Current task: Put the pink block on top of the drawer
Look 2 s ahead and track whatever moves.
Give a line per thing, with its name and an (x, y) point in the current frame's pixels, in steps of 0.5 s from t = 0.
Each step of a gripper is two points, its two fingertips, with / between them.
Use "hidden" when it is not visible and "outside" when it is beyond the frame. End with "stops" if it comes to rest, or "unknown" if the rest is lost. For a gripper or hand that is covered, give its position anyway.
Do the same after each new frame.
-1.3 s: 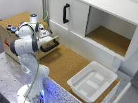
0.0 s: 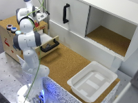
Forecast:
gripper: (37, 21)/(34, 23) (36, 22)/(34, 23) (35, 20)/(32, 22) (36, 19)/(30, 22) (36, 19)/(30, 22)

